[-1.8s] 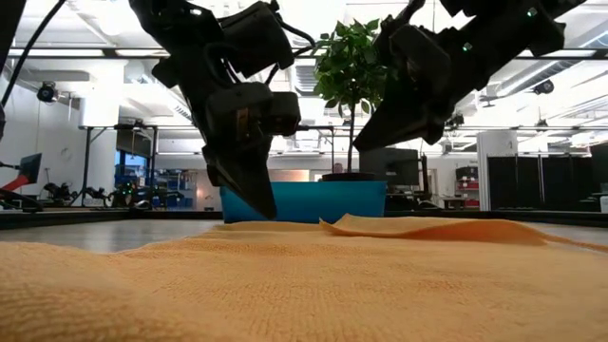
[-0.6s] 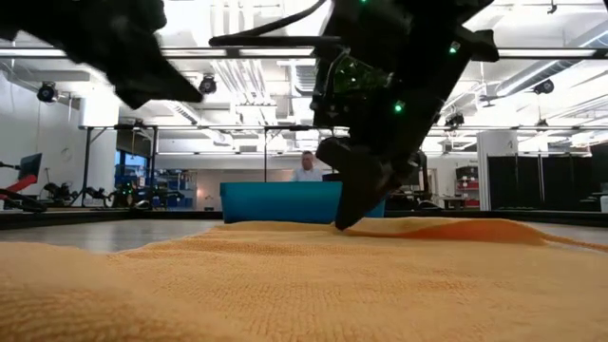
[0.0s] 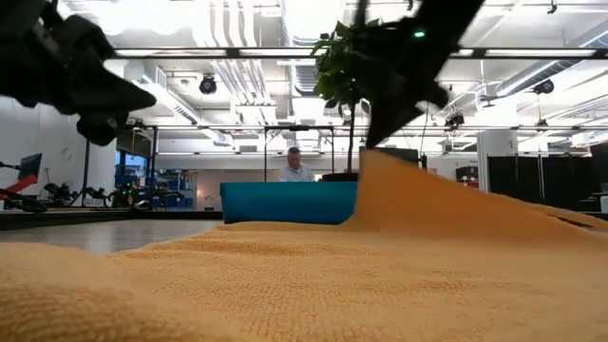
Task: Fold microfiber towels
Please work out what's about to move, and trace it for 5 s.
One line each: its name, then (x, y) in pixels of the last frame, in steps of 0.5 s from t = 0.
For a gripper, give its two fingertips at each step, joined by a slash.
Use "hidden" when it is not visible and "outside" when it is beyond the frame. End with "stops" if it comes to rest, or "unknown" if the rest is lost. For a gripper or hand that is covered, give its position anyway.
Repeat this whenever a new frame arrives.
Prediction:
orange microfiber towel: (329, 270) (314, 278) stops
robot's left gripper: (154, 97)/(154, 97) (147, 124)/(147, 124) (148, 144)/(148, 144) (153, 143)/(153, 143) (155, 145)/(155, 145) (174, 65)/(174, 65) outside outside outside (107, 109)/(107, 109) outside
robot's right gripper: (360, 148)/(360, 148) (455, 199)/(455, 199) (448, 201)/(450, 201) (442, 199)/(450, 198) (410, 130)/(417, 132) (439, 88)/(442, 94) (474, 61)/(473, 76) outside outside/(602, 76) outside outside

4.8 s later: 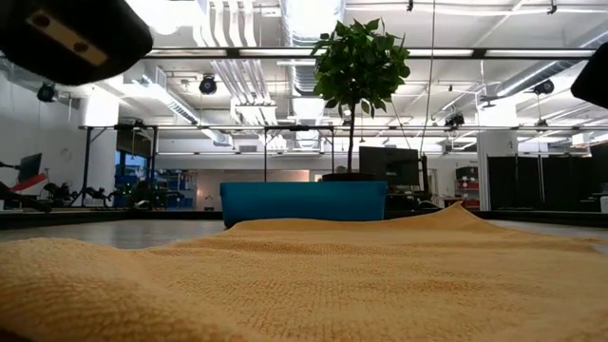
orange microfiber towel: (314, 279) (317, 280) (315, 281) (307, 277) (328, 271) (338, 269) (340, 270) (341, 271) stops
robot's left gripper: outside (30, 217)/outside outside outside (242, 231)/(242, 231) (251, 184)/(219, 156) (245, 180)/(198, 201) (251, 200)/(193, 239) (275, 181)/(234, 219) (250, 207)/(248, 209) (221, 223)/(221, 223)

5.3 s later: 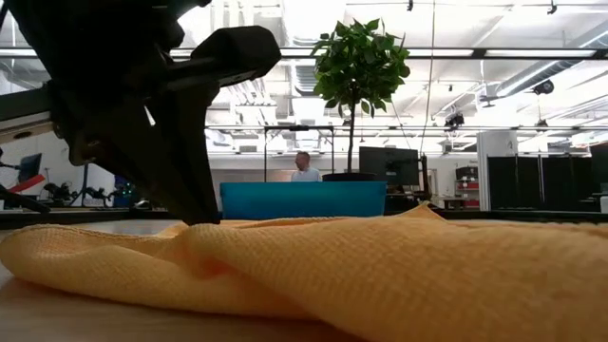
orange microfiber towel: (344, 269) (344, 270) (347, 253) (349, 180) (320, 169) (315, 188) (314, 206) (313, 223) (315, 229) (315, 231) (310, 237)
robot's left gripper: (214, 219)/(214, 219) (219, 218)/(219, 218) (209, 208)/(209, 208) (183, 77)/(183, 77) (4, 51)/(4, 51) (102, 105)/(102, 105) (164, 164)/(164, 164) (180, 183)/(180, 183) (190, 188)/(190, 188) (190, 190)/(190, 190) (188, 181)/(181, 179)
robot's right gripper: outside outside outside outside outside (515, 113)/(515, 113) (470, 170)/(470, 170) (438, 187)/(438, 187) (421, 188)/(422, 188) (418, 188)/(420, 189) (413, 147)/(415, 158)

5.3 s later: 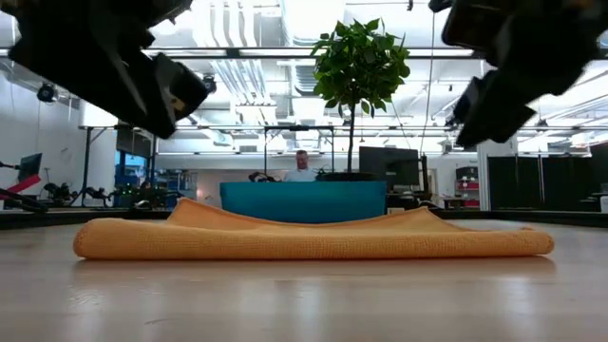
orange microfiber towel: (310, 237) (310, 237) (315, 238) (320, 234) (326, 219) (332, 218) (336, 230) (334, 234) (325, 235) (283, 239) (241, 242)
robot's left gripper: (168, 131)/(145, 118) (151, 228)/(112, 227) (120, 322)/outside (77, 254)/(77, 254) (121, 138)/(121, 138) (156, 174)/(156, 174) (175, 221)/(174, 222) (207, 183)/(205, 188) (195, 219)/(194, 220) (161, 239)/(161, 239) (135, 201)/(135, 201)
robot's right gripper: (467, 124)/(456, 142) (504, 220)/(489, 230) (529, 277)/(515, 275) (578, 207)/(578, 207) (546, 167)/(546, 167) (497, 197)/(497, 197) (474, 213)/(474, 213) (437, 190)/(437, 194) (486, 189)/(486, 190) (495, 250)/(495, 250) (452, 243)/(452, 243)

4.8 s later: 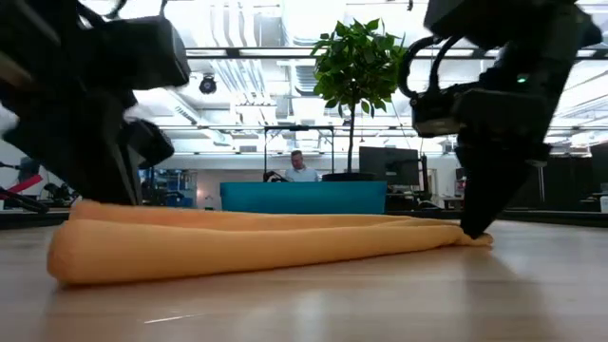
orange microfiber towel: (239, 243) (250, 243) (259, 244) (255, 246) (245, 248) (249, 255) (255, 262) (255, 263) (255, 263) (256, 263) (268, 262)
robot's left gripper: (138, 223)/(138, 223) (146, 168)/(146, 168) (140, 262)/(140, 262) (163, 165)/(163, 165) (171, 227)/(171, 227) (170, 287)/(170, 287) (191, 186)/(191, 186) (146, 135)/(146, 135) (183, 206)/(118, 244) (191, 299)/outside outside
robot's right gripper: (468, 246)/(468, 246) (433, 201)/(433, 201) (382, 213)/(382, 213) (404, 192)/(404, 193) (478, 240)/(478, 240) (419, 231)/(419, 231) (422, 193)/(422, 193) (461, 76)/(461, 76) (483, 17)/(483, 18) outside outside

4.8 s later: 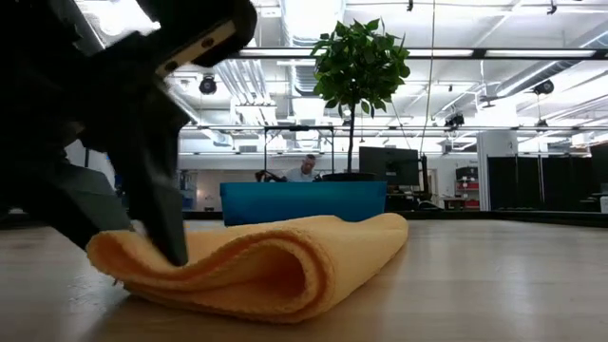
orange microfiber towel: (259, 263) (278, 261) (237, 271) (204, 260) (231, 199) (249, 180) (259, 196) (270, 213) (309, 223) (337, 221) (363, 228)
robot's left gripper: outside (195, 308)/(194, 308) (137, 277)/(137, 278) (83, 264)/(83, 264) (125, 100)/(125, 100) (141, 15)/(141, 15) (201, 28)/(201, 28) (265, 131)/(265, 131) (296, 165)/(296, 165) (324, 138)/(324, 138) (378, 168)/(378, 168)
robot's right gripper: outside outside (418, 79)/(377, 109) (298, 182)/(300, 183) (319, 260)/(319, 260) (311, 217)/(311, 217) (318, 249)/(318, 249) (324, 253)/(324, 253) (338, 256)/(338, 256) (338, 256)/(338, 256) (347, 264)/(347, 264)

